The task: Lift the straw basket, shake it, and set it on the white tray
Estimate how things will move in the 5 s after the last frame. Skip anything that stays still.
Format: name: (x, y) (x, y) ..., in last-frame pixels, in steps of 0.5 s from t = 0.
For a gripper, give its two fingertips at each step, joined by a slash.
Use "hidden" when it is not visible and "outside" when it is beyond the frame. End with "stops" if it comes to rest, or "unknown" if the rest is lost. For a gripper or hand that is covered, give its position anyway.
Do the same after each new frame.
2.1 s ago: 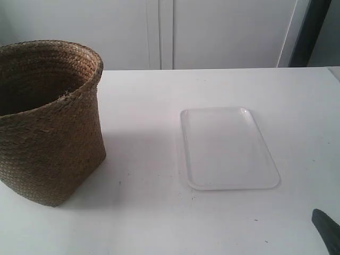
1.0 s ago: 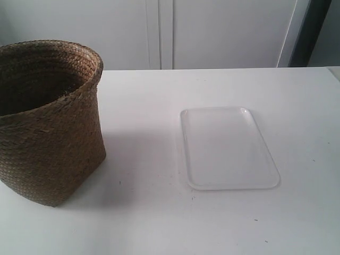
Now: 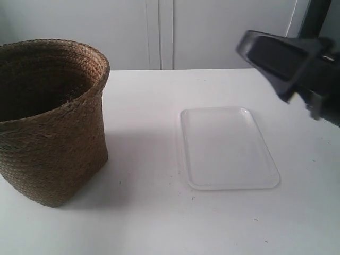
woven straw basket: (49, 120) (50, 120) (50, 120) (54, 118) (78, 104) (98, 40) (101, 86) (104, 111) (100, 84) (99, 61) (100, 58)
left gripper: outside outside outside outside (20, 108)/(7, 121) outside (7, 92)/(1, 99) (14, 115)/(5, 123) (2, 94)/(0, 100) outside outside
right gripper: (246, 33)/(237, 50) (161, 32)/(159, 45) (96, 43)/(95, 56) (97, 53)/(98, 68) (131, 42)/(140, 55) outside (191, 52)/(202, 75) (205, 91)/(209, 122) (208, 66)/(223, 100) (216, 39)/(243, 78) (223, 25)/(248, 55)

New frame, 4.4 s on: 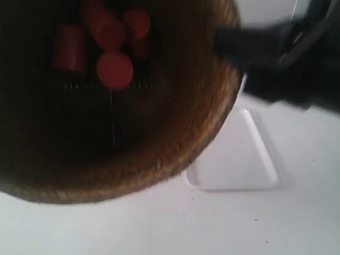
woven straw basket: (98, 61) (100, 59) (101, 56) (120, 41) (181, 50) (223, 79) (236, 93) (242, 99) stops
left gripper: outside outside outside (16, 27)/(5, 36) (92, 38)/(78, 45) (145, 57)/(134, 60) (165, 68)/(154, 69) (173, 73)/(162, 74) (177, 72)/(151, 73) (142, 57)/(114, 57) (52, 36)/(38, 39)
right gripper: (215, 41)/(242, 82) (222, 27)/(247, 59) (228, 13)/(251, 36) outside (259, 14)/(276, 24) (281, 21)/(301, 35) (288, 33)/(311, 47) (289, 39)/(313, 53) (296, 42)/(316, 59) (299, 37)/(316, 55) outside

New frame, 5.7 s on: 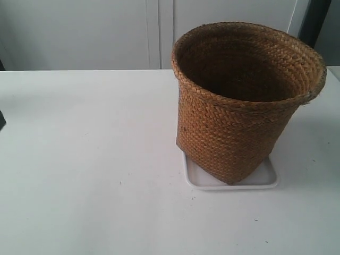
left gripper: (5, 122)/(3, 125) (23, 169)/(29, 178) (27, 207)/(29, 217) outside outside outside outside outside outside outside outside

